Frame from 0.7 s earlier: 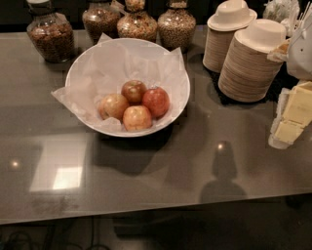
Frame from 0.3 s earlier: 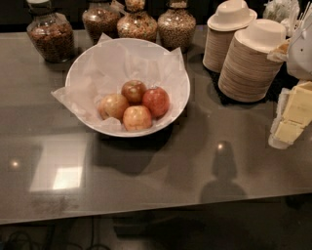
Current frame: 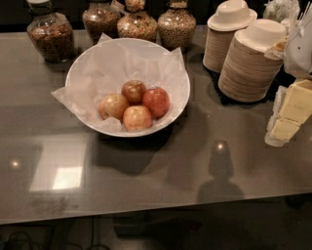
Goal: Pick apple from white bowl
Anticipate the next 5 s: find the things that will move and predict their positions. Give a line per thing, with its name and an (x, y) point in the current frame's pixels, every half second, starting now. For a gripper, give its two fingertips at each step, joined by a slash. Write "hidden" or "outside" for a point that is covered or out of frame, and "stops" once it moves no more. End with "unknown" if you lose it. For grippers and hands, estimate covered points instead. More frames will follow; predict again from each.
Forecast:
robot gripper with yellow fingers: (273, 143)/(266, 54) (238, 128)/(228, 41) (218, 121)/(206, 33) (202, 115)/(190, 31) (179, 104)/(172, 37) (167, 96)/(160, 40) (156, 88)/(148, 43) (143, 92)/(135, 49) (137, 96)/(129, 55) (134, 98)/(126, 61) (131, 99)/(124, 65)

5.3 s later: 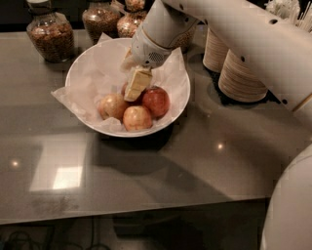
dark red apple: (134, 92) (134, 92) (134, 91) (134, 91) (134, 91) (134, 91) (134, 91) (134, 91) (135, 91) (135, 85) (134, 75)
bright red apple: (156, 102) (156, 102) (156, 102) (156, 102) (156, 102) (156, 102) (156, 103) (156, 103) (156, 103) (155, 102) (143, 98)
robot gripper with yellow fingers: (129, 100)/(123, 68) (131, 102)/(124, 71) (132, 104)/(125, 73) (133, 106)/(126, 76) (133, 106)/(127, 78) (133, 106)/(127, 80) (134, 106)/(128, 83) (133, 105)/(128, 83) (133, 105)/(128, 83) (134, 99)/(129, 73) (134, 88)/(125, 59)

